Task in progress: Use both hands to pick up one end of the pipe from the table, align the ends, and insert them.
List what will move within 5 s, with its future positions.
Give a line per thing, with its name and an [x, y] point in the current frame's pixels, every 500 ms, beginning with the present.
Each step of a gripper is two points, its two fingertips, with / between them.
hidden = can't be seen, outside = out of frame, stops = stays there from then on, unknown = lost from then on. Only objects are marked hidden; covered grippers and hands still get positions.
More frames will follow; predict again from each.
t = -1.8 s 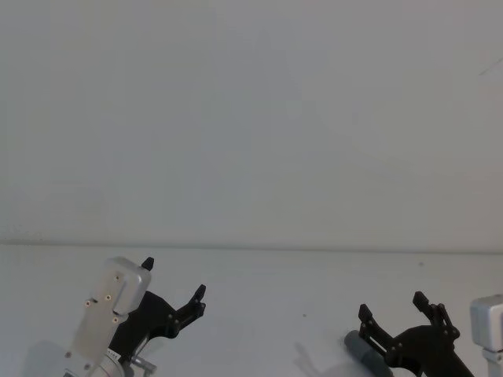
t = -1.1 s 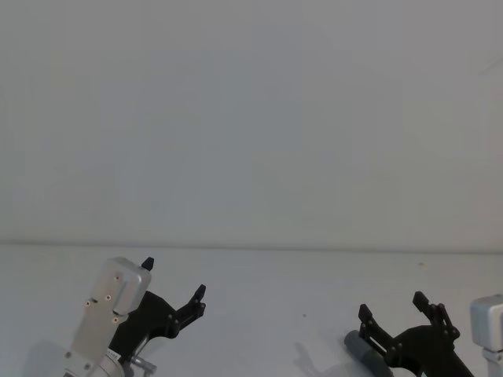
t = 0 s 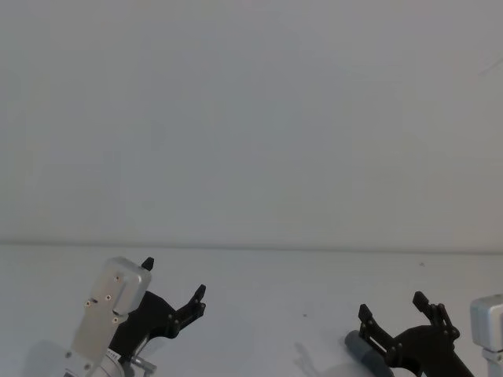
left gripper: [150, 259]/[203, 287] [145, 265]/[198, 292] [140, 271]/[193, 297] [113, 298]/[168, 319] [80, 330]/[139, 345] [77, 351]/[137, 362] [79, 363]/[139, 375] [77, 368]/[136, 375] [75, 373]/[133, 375] [77, 375]/[135, 375] outside

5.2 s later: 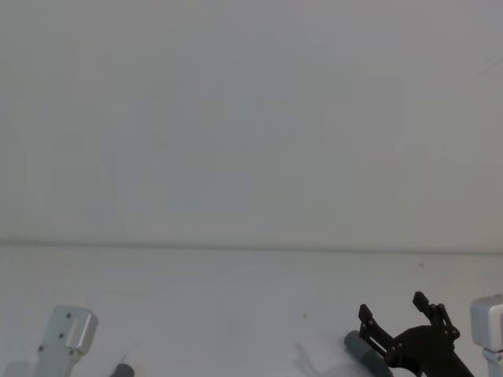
right gripper: [363, 306]/[417, 294] [363, 306]/[417, 294] [363, 306]/[417, 294] [363, 306]/[417, 294] [363, 306]/[417, 294] [363, 307]/[417, 294] [361, 318]/[413, 302] [365, 340]/[413, 324] [376, 362]/[424, 339] [374, 366]/[420, 339] [371, 372]/[417, 344]

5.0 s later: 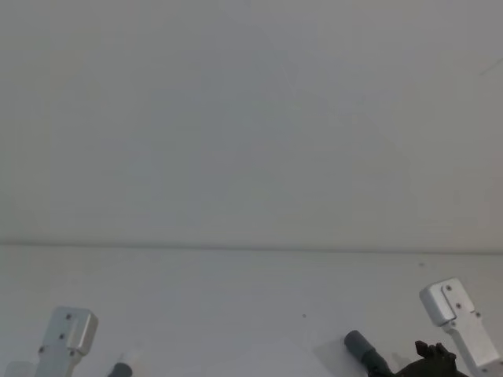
gray pipe with white tip: [119, 373] [119, 373] [119, 373] [119, 373] [119, 373] [119, 373] [121, 372] [126, 368] [132, 364] [142, 358] [153, 361]
gray pipe with socket: [372, 359] [372, 359] [372, 359] [372, 359] [372, 359] [370, 361] [364, 363] [359, 362] [354, 362] [348, 371] [346, 375]
left gripper: outside outside outside outside outside outside outside outside [118, 362]/[142, 370] [130, 352]/[154, 364] [141, 352]/[161, 367]
right gripper: [371, 372]/[417, 344] [366, 375]/[412, 352] [358, 375]/[403, 362] [356, 375]/[402, 364] [357, 375]/[398, 365] [362, 375]/[389, 368] [365, 375]/[384, 369] [361, 375]/[378, 369] [357, 375]/[373, 368] [355, 375]/[370, 374] outside

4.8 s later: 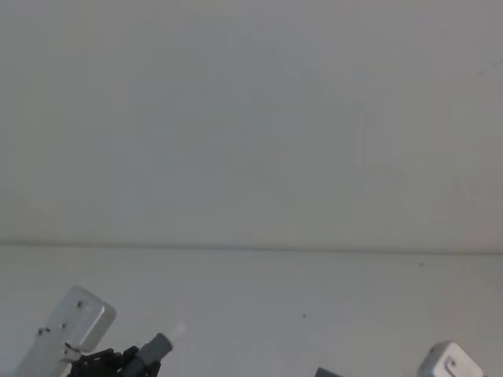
gray pipe with white tip: [146, 357] [162, 367] [192, 374] hidden hidden hidden hidden hidden hidden hidden hidden
left gripper: [134, 349]/[158, 364] [150, 357]/[166, 373] [168, 370]/[180, 375] outside outside outside outside outside outside outside outside

